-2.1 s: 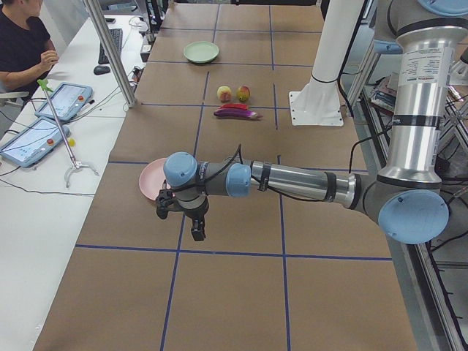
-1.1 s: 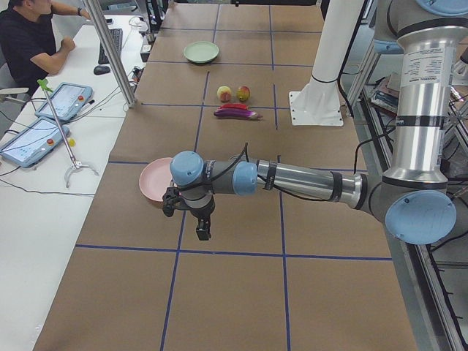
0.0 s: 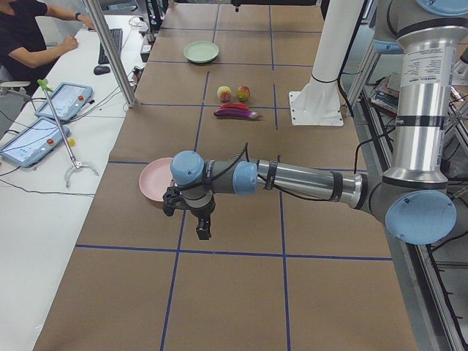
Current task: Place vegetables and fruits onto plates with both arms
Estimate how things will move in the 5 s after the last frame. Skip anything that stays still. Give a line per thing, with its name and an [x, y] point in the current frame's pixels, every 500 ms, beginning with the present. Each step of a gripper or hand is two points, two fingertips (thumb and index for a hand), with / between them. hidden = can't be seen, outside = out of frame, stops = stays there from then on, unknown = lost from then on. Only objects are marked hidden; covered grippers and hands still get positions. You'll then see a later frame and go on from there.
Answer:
red-green pomegranate: [243, 94] [243, 94] [243, 94] [243, 94] [243, 94] [243, 94] [243, 94] [242, 92] [240, 87] [232, 73] [218, 54]
human hand on the left: [74, 38]/[78, 42] [80, 34]/[85, 38] [87, 30]/[92, 34] [93, 26]/[99, 30] stops
human hand on the right: [91, 27]/[96, 30] [89, 26]/[95, 28] [88, 26]/[94, 26] [87, 25]/[94, 24] [68, 10]/[67, 7] [62, 4]/[58, 1] stops
robot's left gripper: [208, 236]/[211, 212] [208, 236]/[211, 211] [208, 234]/[211, 209] [203, 224]/[209, 201] [203, 219]/[209, 196] [203, 218]/[209, 195] [204, 216]/[211, 194] [207, 215]/[214, 193] [210, 215]/[217, 192] [209, 208]/[217, 186] [204, 177]/[211, 158]
robot's right gripper: [237, 14]/[235, 8] [231, 24]/[230, 20] [227, 44]/[228, 41] [229, 68]/[231, 64] [233, 83]/[237, 76] [241, 92]/[244, 83] [241, 97]/[244, 89] [239, 98]/[242, 90] [237, 95]/[241, 89] [232, 75]/[235, 69] [214, 55]/[217, 49]

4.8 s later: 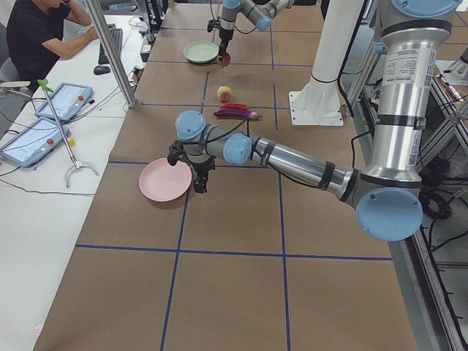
purple eggplant: [237, 113] [237, 113] [237, 113] [237, 113] [237, 113] [237, 113] [218, 112] [193, 112] [179, 120] [170, 138] [163, 159]
red-green pomegranate: [224, 59] [209, 45] [206, 44] [204, 44] stops
robot's left gripper: [205, 192]/[212, 171] [210, 154]/[216, 136] [220, 131]/[226, 116] [229, 119]/[235, 105] [238, 119]/[243, 107] [241, 119]/[244, 113] [227, 110]/[228, 105] [199, 116]/[199, 111] [185, 125]/[187, 120] [178, 139]/[179, 134] [170, 169]/[171, 164]
robot's right gripper: [221, 62]/[224, 56] [205, 47]/[208, 40] [200, 44]/[204, 37] [198, 44]/[202, 36] [197, 40]/[201, 33] [199, 43]/[203, 37] [210, 65]/[217, 60] [220, 85]/[228, 80] [220, 95]/[228, 89] [219, 98]/[227, 92] [213, 90]/[221, 85]

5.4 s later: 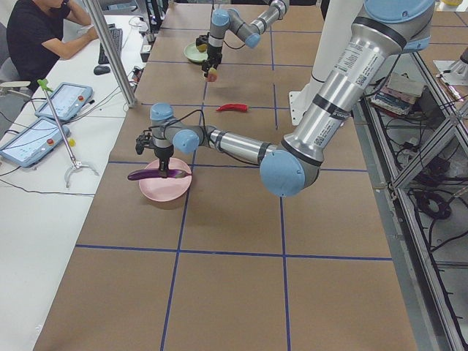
red chili pepper: [233, 108] [233, 108] [233, 108] [233, 108] [233, 108] [232, 108] [214, 116] [195, 125] [177, 134] [167, 149] [157, 165]
yellow-pink peach: [211, 75] [206, 65] [202, 56] [199, 52] stops
robot's left gripper: [163, 178]/[165, 170] [171, 160]/[171, 143] [178, 151]/[177, 135] [200, 120]/[198, 105] [229, 111]/[229, 97] [237, 116]/[240, 105] [239, 110]/[240, 107] [221, 105]/[222, 102] [186, 135]/[186, 131] [164, 154]/[165, 150] [159, 163]/[163, 150]
robot's right gripper: [203, 72]/[211, 67] [197, 54]/[203, 48] [196, 50]/[202, 44] [196, 51]/[203, 43] [198, 49]/[204, 42] [198, 48]/[204, 42] [197, 46]/[203, 40] [199, 35]/[206, 30] [215, 28]/[221, 24] [217, 27]/[223, 24] [219, 28]/[226, 24]

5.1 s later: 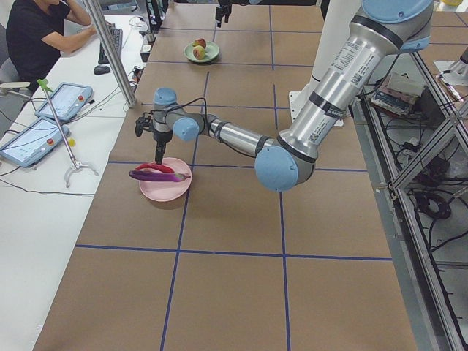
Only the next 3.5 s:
robot's left gripper: [160, 164]/[163, 150] [151, 193]/[161, 176] [146, 224]/[157, 202] [185, 238]/[191, 213] [210, 239]/[214, 214] [213, 238]/[217, 213] [221, 245]/[224, 219] [222, 244]/[225, 219]
robot's right gripper: [220, 29]/[227, 24] [221, 28]/[225, 23] [220, 20]/[222, 14] [226, 13]/[227, 7] [233, 11]/[233, 5] [237, 10]/[237, 4] stops

